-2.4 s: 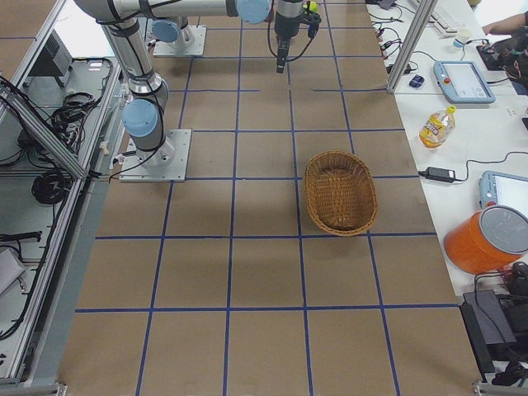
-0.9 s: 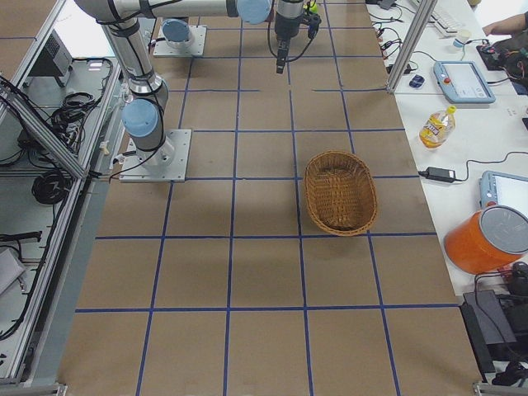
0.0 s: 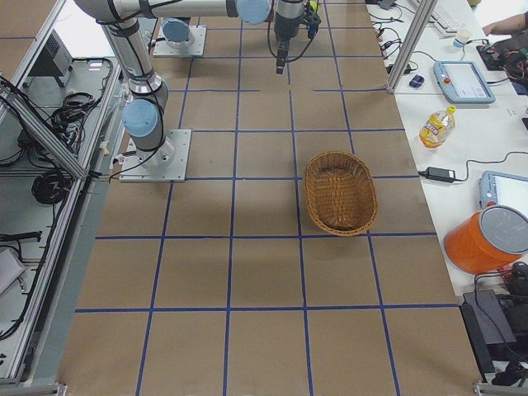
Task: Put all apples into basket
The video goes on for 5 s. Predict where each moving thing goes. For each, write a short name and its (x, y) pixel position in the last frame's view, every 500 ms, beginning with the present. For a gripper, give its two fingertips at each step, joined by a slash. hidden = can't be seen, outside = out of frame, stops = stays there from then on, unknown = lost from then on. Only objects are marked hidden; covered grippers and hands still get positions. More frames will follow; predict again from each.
robot's left gripper: (284, 27)/(283, 37) (284, 28)/(283, 36) (286, 36)/(288, 44) (285, 64)/(288, 73) (286, 73)/(288, 83) (294, 53)/(297, 63) (295, 15)/(297, 23) outside/(283, 0) outside (269, 1)/(267, 8) (268, 8)/(266, 15)
robot's right gripper: (282, 57)/(279, 73) (282, 57)/(279, 73) (282, 58)/(279, 74) (280, 59)/(276, 75) (280, 60)/(277, 76) (281, 63)/(278, 78) (289, 61)/(289, 77) (294, 58)/(297, 73) (292, 64)/(294, 78) (291, 70)/(293, 84) (289, 75)/(291, 88)

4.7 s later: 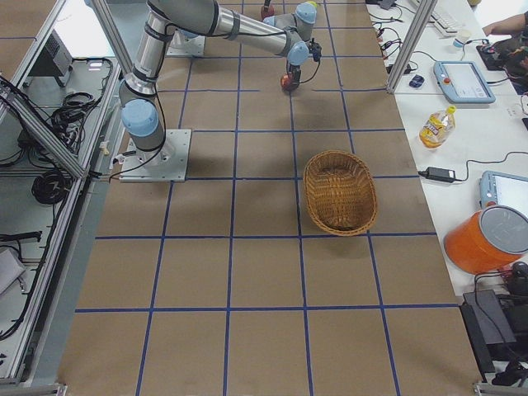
dark red apple: (290, 82) (298, 83) (306, 84) (315, 86) (328, 131) (335, 166) (339, 194) (341, 211) stops
red-yellow apple: (267, 12) (273, 10) (278, 7) (283, 4) (291, 43) (293, 64) (292, 76) (291, 82) (291, 82) hidden hidden
robot's left gripper: (268, 4)/(266, 12) (268, 9)/(266, 16) (272, 9)/(270, 16) (278, 23)/(279, 31) (291, 44)/(292, 53) (294, 70)/(295, 79) (288, 75)/(288, 85) (294, 50)/(296, 60) (303, 14)/(304, 23) outside/(304, 2) outside/(307, 6)
robot's right gripper: (291, 72)/(293, 85) (288, 76)/(290, 90) (289, 76)/(290, 88) (311, 78)/(310, 91) (330, 126)/(326, 142) (336, 177)/(333, 194) (338, 196)/(336, 213) (341, 203)/(339, 221) (338, 197)/(337, 216) (334, 148)/(333, 167) (319, 88)/(319, 104)

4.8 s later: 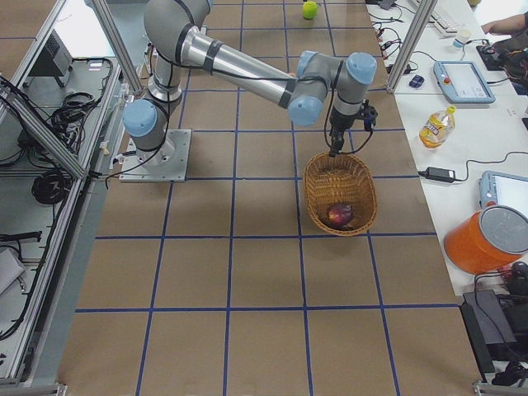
red-yellow apple: hidden hidden hidden (295, 85) (304, 90) (313, 95) (321, 111) (329, 151) (331, 174) (330, 187) (330, 192)
green apple: (309, 10) (309, 10) (309, 10) (309, 10) hidden hidden hidden (286, 82) stops
robot's left gripper: outside/(307, 3) (310, 0)/(307, 10) (311, 6)/(309, 15) (314, 3)/(311, 12) (308, 7)/(306, 15) (299, 26)/(299, 36) (293, 61)/(293, 72) (286, 78)/(286, 90) (288, 66)/(288, 79) (279, 26)/(279, 38) (267, 0)/(266, 11)
robot's right gripper: (325, 104)/(325, 121) (311, 73)/(310, 89) (300, 71)/(297, 85) (294, 74)/(291, 86) (293, 75)/(290, 87) (305, 75)/(301, 86) (325, 110)/(323, 124) (334, 160)/(335, 177) (334, 180)/(336, 197) (331, 182)/(333, 199) (326, 170)/(329, 190)

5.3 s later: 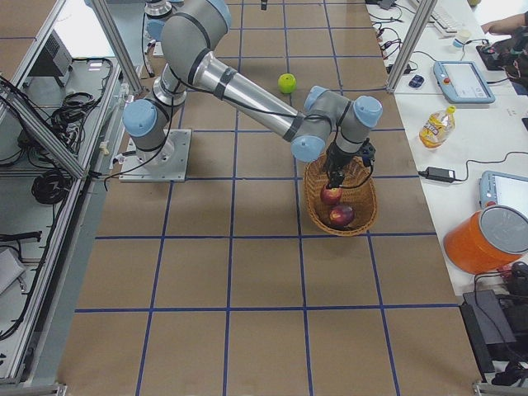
green apple: (286, 82) (286, 82) (286, 82) (286, 82) (288, 82) (290, 81) (292, 80) (300, 91) (316, 118) (329, 141) (329, 156)
robot's left gripper: outside/(264, 5) outside outside stops
robot's right gripper: (324, 150)/(327, 170) (317, 93)/(317, 109) (306, 71)/(304, 85) (299, 71)/(295, 84) (295, 73)/(292, 86) (289, 77)/(286, 90) (289, 79)/(286, 90) (303, 74)/(299, 86) (325, 101)/(321, 115) (330, 141)/(329, 158) (332, 158)/(332, 175)

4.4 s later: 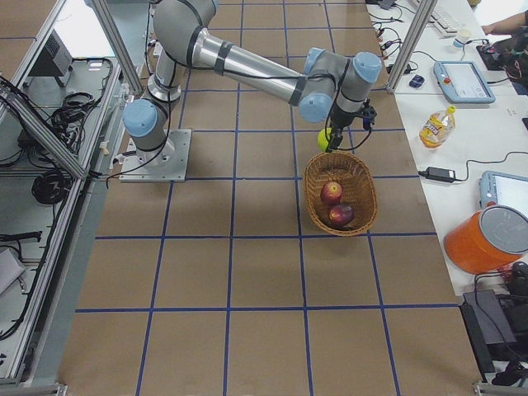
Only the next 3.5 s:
green apple: (328, 139) (329, 153) (330, 167) (331, 172) stops
robot's right gripper: (329, 135)/(328, 152) (332, 156)/(332, 173) (331, 162)/(331, 179) (330, 159)/(330, 177) (321, 118)/(321, 137) (301, 67)/(301, 83) (282, 61)/(281, 77) (279, 64)/(279, 80)

